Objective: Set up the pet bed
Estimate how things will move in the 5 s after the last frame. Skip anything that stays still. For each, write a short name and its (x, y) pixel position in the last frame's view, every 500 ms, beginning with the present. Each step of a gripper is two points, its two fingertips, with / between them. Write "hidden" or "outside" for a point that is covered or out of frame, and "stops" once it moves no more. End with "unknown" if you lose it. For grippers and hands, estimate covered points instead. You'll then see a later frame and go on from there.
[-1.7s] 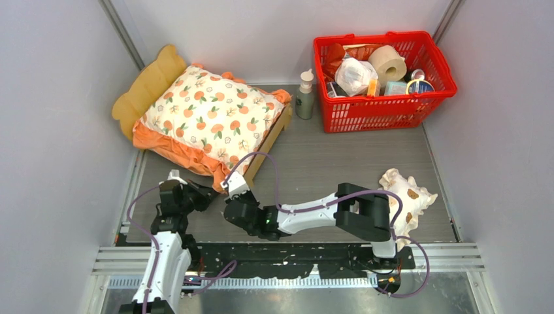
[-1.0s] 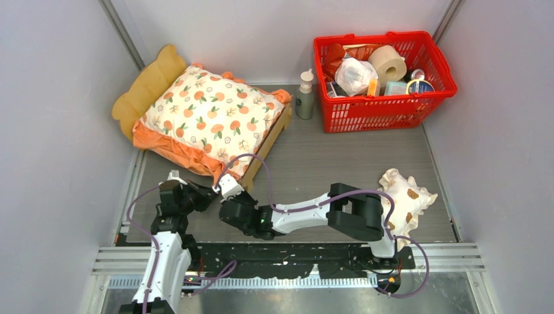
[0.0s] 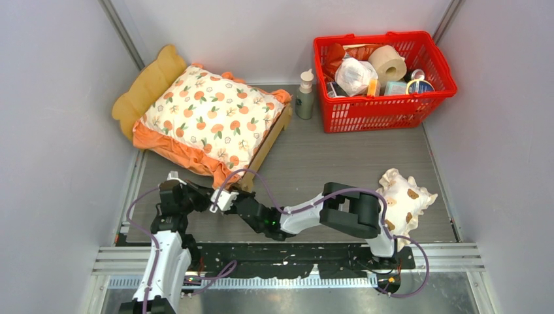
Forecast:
robot's left gripper: (218, 191)/(218, 191) (217, 194)/(218, 191) (204, 192)/(207, 186) (209, 182)/(211, 179) (216, 184)/(219, 180) stops
robot's right gripper: (232, 186)/(233, 186) (231, 186)/(231, 186) (231, 187)/(231, 186) (230, 186)/(230, 186) (229, 187)/(229, 186) (229, 187)/(229, 187) (229, 187)/(229, 187) (228, 188)/(229, 186) (234, 207)/(235, 192) (223, 209)/(218, 200) (220, 200)/(219, 200)

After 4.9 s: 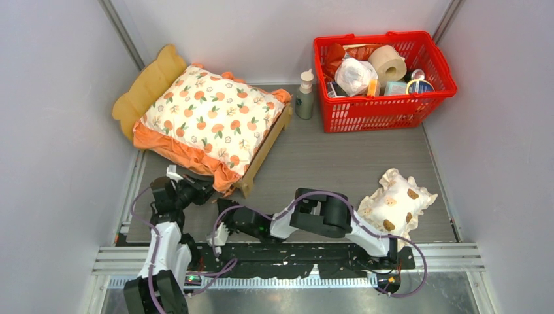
robot's left gripper: (219, 182)/(219, 182) (213, 174)/(213, 174) (214, 175)/(214, 175) (215, 176)/(215, 176) (210, 175)/(210, 175) (209, 174)/(209, 174) (208, 177)/(208, 177) (207, 183)/(207, 183) (209, 188)/(209, 188) (211, 192)/(211, 192) (215, 194)/(215, 194)
robot's right gripper: (218, 200)/(217, 199) (233, 201)/(232, 200) (223, 201)/(219, 191) (218, 196)/(214, 190) (226, 194)/(226, 194) (240, 191)/(240, 190) (245, 188)/(245, 187) (245, 178)/(245, 178) (239, 173)/(239, 173) (243, 164)/(243, 164) (250, 166)/(250, 165)

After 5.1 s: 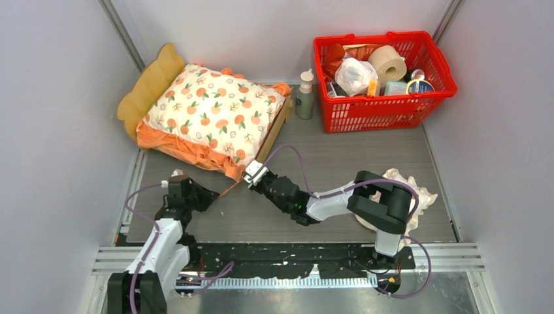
robot's left gripper: (216, 194)/(216, 194) (198, 192)/(212, 176) (197, 175)/(214, 163) (217, 198)/(221, 184) (223, 188)/(223, 178) (233, 184)/(232, 175) (236, 177)/(234, 169) (235, 175)/(234, 171) (233, 171)/(233, 171) (233, 174)/(232, 170) (230, 170)/(228, 164)
robot's right gripper: (251, 166)/(251, 165) (257, 155)/(273, 148) (255, 160)/(270, 156) (246, 195)/(259, 184) (247, 200)/(259, 190) (247, 199)/(260, 189) (247, 199)/(260, 190) (252, 199)/(262, 191) (256, 189)/(257, 189) (258, 169)/(258, 169) (258, 157)/(259, 157)

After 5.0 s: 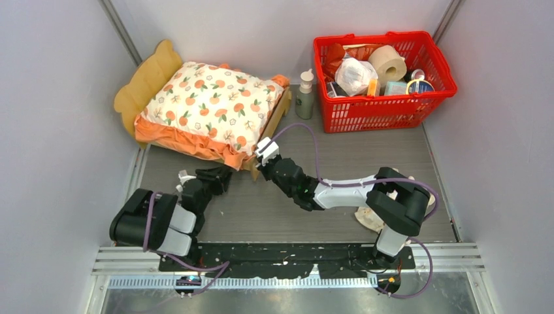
robot's left gripper: (229, 170)/(228, 163) (222, 166)/(221, 161) (219, 184)/(220, 179) (228, 181)/(229, 173) (232, 180)/(232, 173) (238, 175)/(237, 170) (237, 174)/(236, 169) (239, 173)/(238, 170) (239, 172)/(239, 170) (238, 172)/(237, 170) (224, 167)/(224, 163)

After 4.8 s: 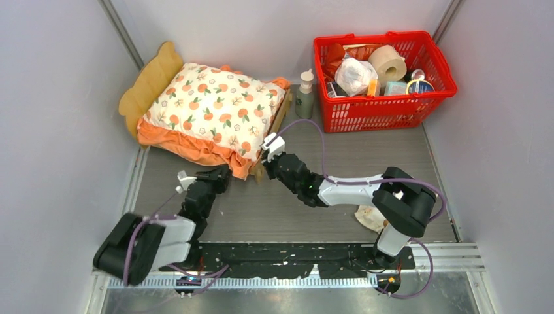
robot's left gripper: (228, 164)/(228, 163) (228, 181)/(228, 175) (234, 175)/(233, 168) (239, 176)/(239, 170) (241, 170)/(241, 165) (243, 170)/(243, 165) (247, 170)/(247, 165) (249, 167)/(249, 167) (241, 169)/(241, 169) stops

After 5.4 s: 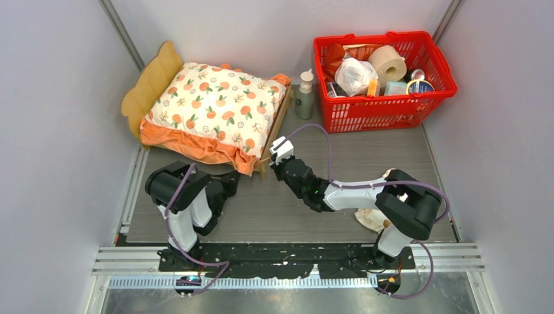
wooden pet bed frame: (207, 108) (207, 108) (207, 108) (207, 108) (207, 108) (207, 108) (207, 108) (207, 108) (209, 113) (211, 117) (217, 128)
orange-print ruffled cushion: (216, 114) (216, 114) (216, 114) (216, 114) (216, 114) (216, 114) (216, 114) (216, 114) (217, 119) (218, 123) (223, 131)
robot's left gripper: (238, 168)/(238, 168) (235, 164)/(235, 164) (224, 154)/(224, 154) (235, 149)/(235, 149) (241, 167)/(243, 165) (185, 133)/(189, 127) (133, 104)/(161, 96) (114, 90)/(140, 86) (128, 91)/(138, 90) (132, 101)/(139, 100) (137, 132)/(142, 130)
robot's right gripper: (275, 157)/(275, 156) (278, 151)/(285, 148) (278, 138)/(287, 135) (283, 139)/(296, 137) (284, 140)/(298, 138) (270, 137)/(286, 135) (265, 143)/(280, 140) (261, 143)/(276, 139) (261, 140)/(276, 135) (269, 139)/(284, 134) (275, 145)/(290, 139)

